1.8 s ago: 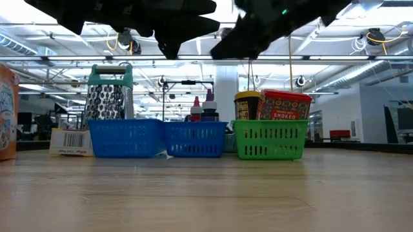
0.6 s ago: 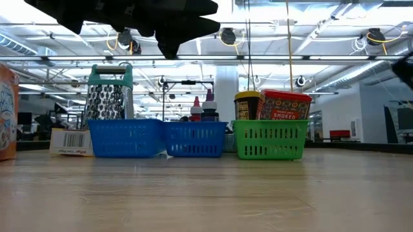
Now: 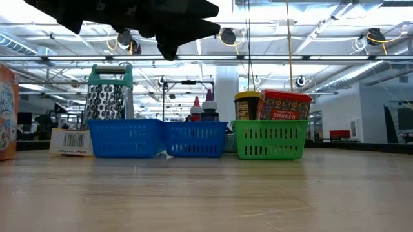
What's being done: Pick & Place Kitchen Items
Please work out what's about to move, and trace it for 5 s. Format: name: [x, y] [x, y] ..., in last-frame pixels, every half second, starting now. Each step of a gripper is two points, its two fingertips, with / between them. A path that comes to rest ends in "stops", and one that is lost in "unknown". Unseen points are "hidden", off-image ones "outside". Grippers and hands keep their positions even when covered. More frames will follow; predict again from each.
robot's right gripper: outside outside outside outside outside outside/[412, 210] outside outside outside outside outside

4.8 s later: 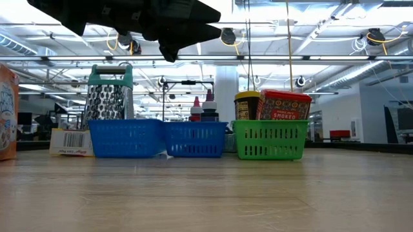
robot's left gripper: [221, 32]/[220, 18] [221, 32]/[220, 18] [221, 28]/[219, 12] outside outside outside outside outside outside outside outside
robot's right gripper: outside [376, 162]/[372, 162] [295, 103]/[293, 105] [252, 21]/[251, 23] [199, 11]/[199, 13] [173, 40]/[173, 41] [157, 60]/[158, 60] [157, 60]/[159, 62] [158, 60]/[160, 62] [189, 65]/[191, 67] [226, 98]/[228, 98]

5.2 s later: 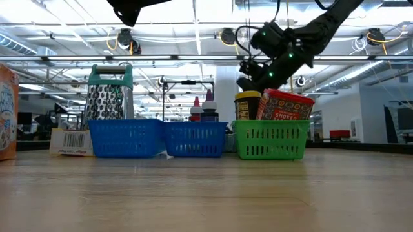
robot's left gripper: outside [176, 1]/outside [176, 3]/outside [177, 5]/outside [177, 5]/outside [177, 5]/outside [177, 6]/outside [177, 10]/outside [177, 12]/[173, 1] stops
robot's right gripper: [236, 112]/[239, 112] [246, 122]/[248, 122] [255, 132]/[257, 133] [256, 136]/[257, 136] [246, 129]/[248, 129] [238, 121]/[240, 122] [233, 130]/[235, 130] [236, 133]/[237, 133] [241, 144]/[243, 144] [250, 154]/[251, 154] [266, 163]/[267, 163]

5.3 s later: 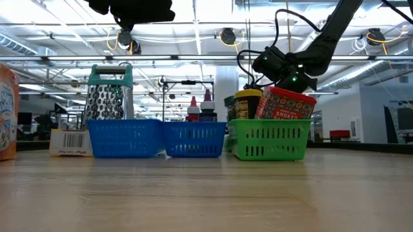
green Apple Jacks cereal box: [245, 140] [252, 136] [259, 132] [265, 131] [268, 130] [269, 132] [273, 139] [275, 142] [269, 142] [262, 142] [260, 125]
robot's right gripper: [270, 162]/[270, 162] [265, 137]/[265, 137] [265, 132]/[265, 132] [268, 122]/[271, 122] [269, 128]/[277, 130] [268, 128]/[279, 130] [272, 134]/[283, 140] [267, 129]/[278, 138] [268, 135]/[280, 144] [267, 146]/[271, 149] [263, 137]/[263, 137]

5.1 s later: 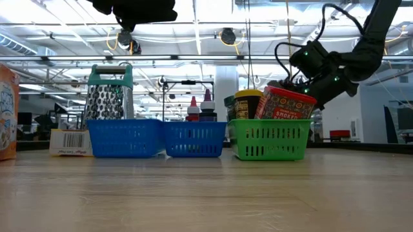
green Apple Jacks cereal box: [259, 121] [247, 90] [238, 65] [233, 47] [229, 36] [228, 33] [227, 31] [216, 28] [193, 17] [165, 34] [144, 62]
robot's left gripper: [178, 15]/[175, 5] [182, 24]/[182, 17] [186, 17]/[185, 29] [191, 20]/[188, 36] [214, 7]/[211, 35] [225, 19]/[219, 43] [218, 23]/[217, 32] [209, 25]/[209, 33] [182, 10]/[185, 16] [154, 38]/[157, 41] [133, 70]/[135, 73]
robot's right gripper: [261, 131]/[261, 131] [256, 91]/[256, 91] [255, 72]/[255, 72] [249, 47]/[249, 47] [247, 42]/[247, 42] [248, 39]/[248, 39] [248, 36]/[248, 38] [250, 24]/[248, 40] [251, 34]/[250, 48] stops

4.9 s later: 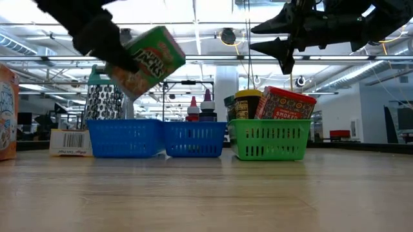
green Apple Jacks cereal box: [145, 63] [139, 57] [137, 70] [136, 80] [135, 85] [134, 94] [131, 108] [131, 108] [132, 108] [130, 107] [131, 101]
robot's left gripper: [137, 66]/[139, 69] [132, 67]/[132, 66] [134, 82]/[133, 79] [132, 95]/[130, 92] [131, 100]/[130, 98] [132, 102]/[130, 96] [141, 84]/[138, 73] [142, 83]/[138, 74] [146, 85]/[143, 76] [165, 83]/[163, 78] [165, 75]/[164, 72]

